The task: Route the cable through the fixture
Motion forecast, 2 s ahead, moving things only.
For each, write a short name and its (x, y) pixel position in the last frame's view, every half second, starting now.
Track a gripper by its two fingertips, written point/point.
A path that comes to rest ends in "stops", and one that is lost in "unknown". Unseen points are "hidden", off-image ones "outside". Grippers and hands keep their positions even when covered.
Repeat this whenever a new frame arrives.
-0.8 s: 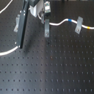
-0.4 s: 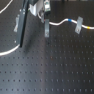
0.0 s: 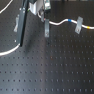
white cable with colored bands: (42, 18) (41, 18) (41, 17) stops
robot gripper: (42, 22)/(43, 20) (42, 21)/(43, 20) (41, 20)/(42, 19) stops

